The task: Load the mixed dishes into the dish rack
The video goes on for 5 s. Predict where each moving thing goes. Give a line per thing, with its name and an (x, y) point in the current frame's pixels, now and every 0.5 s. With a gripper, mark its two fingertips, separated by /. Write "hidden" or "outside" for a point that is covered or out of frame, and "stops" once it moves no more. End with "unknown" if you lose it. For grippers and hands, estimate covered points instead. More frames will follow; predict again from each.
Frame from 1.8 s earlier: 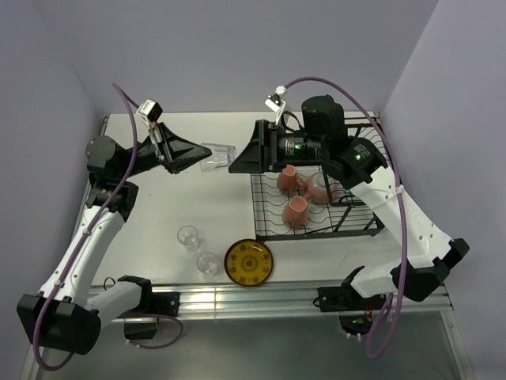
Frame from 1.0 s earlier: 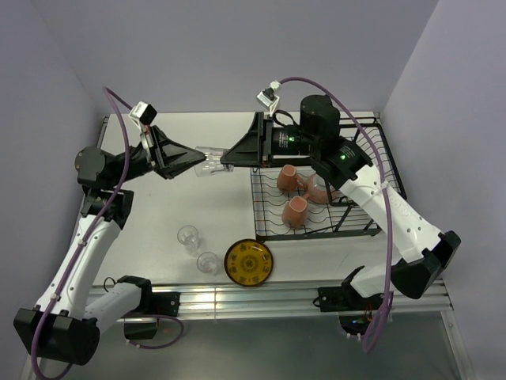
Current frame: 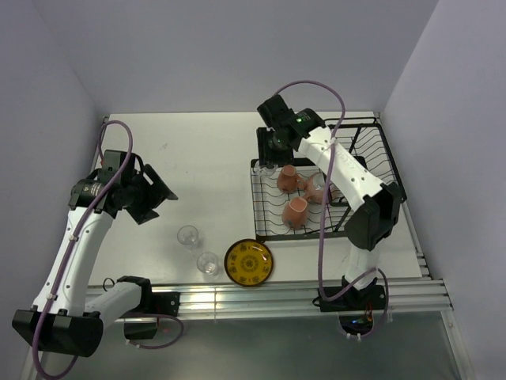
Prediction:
clear drinking glass: (189, 237) (189, 237) (189, 237) (189, 237) (189, 237) (189, 237) (191, 234) (192, 234) (199, 198) (218, 139) (221, 135)
robot's left gripper: (158, 213)/(175, 197) (158, 224)/(175, 212) (160, 227)/(177, 216) (161, 228)/(179, 218) (166, 239)/(184, 230) (175, 247)/(181, 245) (178, 237)/(180, 237) (170, 236)/(186, 229) (185, 228)/(185, 228) (212, 148)/(212, 148) (214, 137)/(214, 137)
robot's right gripper: (262, 166)/(277, 165) (259, 170)/(273, 168) (257, 170)/(271, 168) (254, 171)/(270, 169) (252, 172)/(272, 169) (253, 163)/(275, 161) (254, 150)/(278, 149) (256, 153)/(279, 152) (252, 156)/(274, 155) (237, 142)/(250, 150) (231, 133)/(238, 143)

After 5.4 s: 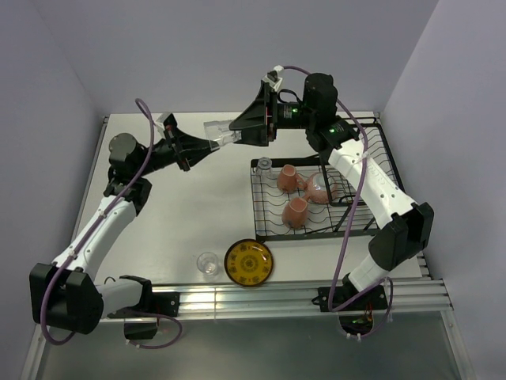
clear drinking glass: (222, 132) (219, 135) (242, 154) (264, 177) (269, 191) (268, 191) (265, 189) stops
clear drinking glass: (208, 264) (208, 264) (208, 264) (208, 264) (208, 264) (208, 264) (208, 264) (208, 264) (210, 254) (221, 203) (229, 158)
robot's left gripper: (217, 144)/(217, 144) (217, 146)/(216, 145) (186, 182)/(186, 155) (183, 214)/(200, 199) (180, 223)/(196, 213) (181, 234)/(197, 225) (184, 242)/(201, 234) (186, 253)/(204, 247) (189, 269)/(198, 267) (212, 182)/(212, 182) (222, 165)/(222, 165)
robot's right gripper: (229, 127)/(232, 140) (227, 126)/(228, 134) (239, 141)/(248, 147) (260, 175)/(275, 174) (264, 188)/(278, 186) (261, 189)/(275, 186) (257, 187)/(271, 185) (253, 190)/(274, 186) (258, 180)/(281, 177) (252, 164)/(274, 163) (237, 159)/(249, 163)

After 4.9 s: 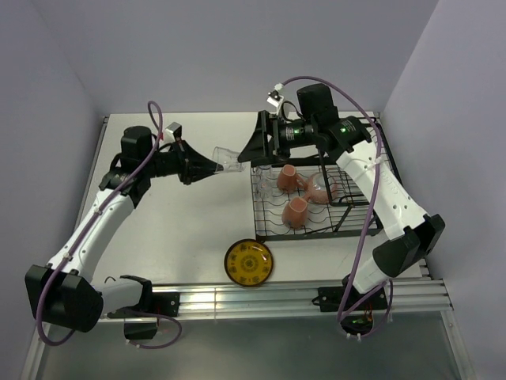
clear drinking glass: (229, 160) (229, 146) (231, 145) (239, 156) (263, 193) (272, 214) (269, 218) (268, 218) stops
robot's left gripper: (221, 167)/(221, 167) (225, 154)/(225, 154) (226, 158)/(226, 158) (206, 180)/(216, 155) (196, 224)/(217, 210) (203, 247)/(225, 239) (214, 251)/(236, 244) (214, 256)/(234, 250) (213, 258)/(232, 252) (222, 260)/(233, 256) (236, 262)/(237, 261)
robot's right gripper: (238, 158)/(252, 163) (233, 154)/(241, 159) (229, 150)/(232, 157) (239, 152)/(251, 156) (259, 196)/(275, 193) (264, 215)/(280, 210) (264, 221)/(280, 215) (258, 223)/(281, 215) (251, 207)/(275, 200) (255, 170)/(280, 165) (271, 179)/(297, 175)

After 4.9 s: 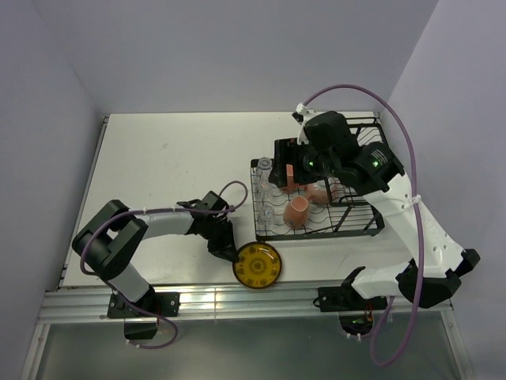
yellow patterned plate: (257, 265) (252, 266) (245, 256) (254, 215) (260, 193) (266, 180) (271, 178) (275, 179) (277, 186) (287, 211) (279, 210)
robot's left gripper: (235, 260)/(237, 260) (230, 263)/(230, 263) (220, 258)/(221, 258) (232, 216)/(232, 216) (241, 204)/(241, 204) (241, 191)/(241, 191) (245, 188)/(245, 188) (249, 190)/(249, 190) (245, 191)/(252, 196) (242, 175)/(243, 193) (260, 174)/(259, 191)
robot's right gripper: (269, 178)/(295, 173) (273, 189)/(297, 185) (276, 198)/(298, 192) (274, 182)/(298, 188) (281, 177)/(299, 191) (286, 190)/(302, 201) (285, 192)/(304, 196) (289, 189)/(290, 189) (292, 194)/(293, 194) (302, 215)/(302, 215) (294, 213)/(295, 212)

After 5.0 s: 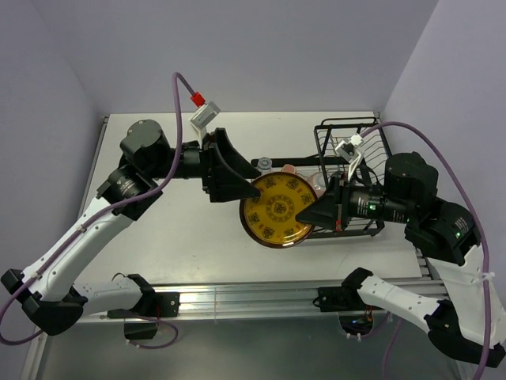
yellow patterned plate: (279, 210) (281, 197) (292, 158) (306, 130) (322, 122) (335, 134) (330, 126) (311, 116) (339, 155) (346, 158) (352, 162)
robot's left gripper: (260, 174)/(259, 191) (272, 187)/(272, 192) (284, 153)/(285, 154) (297, 124)/(298, 125) (317, 115)/(319, 117) (329, 128)/(330, 130) (322, 120)/(323, 121) (301, 109)/(302, 110) (330, 146)/(332, 148) (336, 154)/(338, 156) (346, 156)/(347, 158)
robot's right gripper: (294, 213)/(295, 212) (294, 204)/(296, 203) (303, 205)/(323, 195) (314, 240)/(314, 240) (268, 255)/(268, 255) (245, 264)/(245, 264) (258, 253)/(258, 253) (296, 189)/(296, 189) (369, 112)/(369, 112) (399, 111)/(399, 111) (412, 115)/(412, 115)

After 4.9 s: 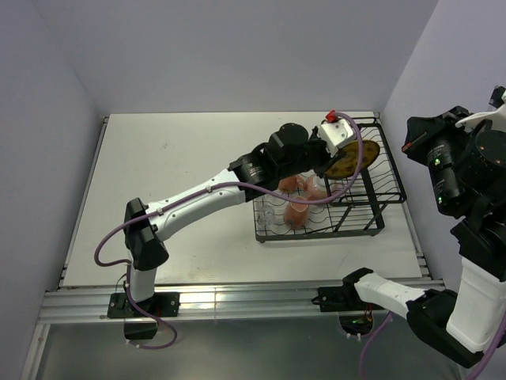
yellow patterned plate: (351, 160) (357, 167) (364, 175) (368, 176) (368, 177) (368, 177) (368, 177) (368, 177) (368, 177) (368, 177) hidden
robot's left gripper: (343, 152)/(345, 154) (350, 160)/(351, 162) (357, 168)/(358, 170) (362, 168)/(364, 171) (364, 168)/(371, 181) (359, 163)/(373, 186) (355, 162)/(371, 189) (343, 160)/(360, 186) (294, 141)/(315, 165) (202, 149)/(228, 143) (196, 184)/(214, 169)
robot's right gripper: (410, 115)/(410, 115) (418, 118)/(418, 118) (419, 120)/(419, 120) (422, 122)/(422, 122) (422, 123)/(422, 123) (421, 123)/(421, 123) (419, 123)/(419, 123) (412, 122)/(412, 122) (379, 124)/(379, 124) (315, 158)/(339, 160) (291, 196)/(321, 193)

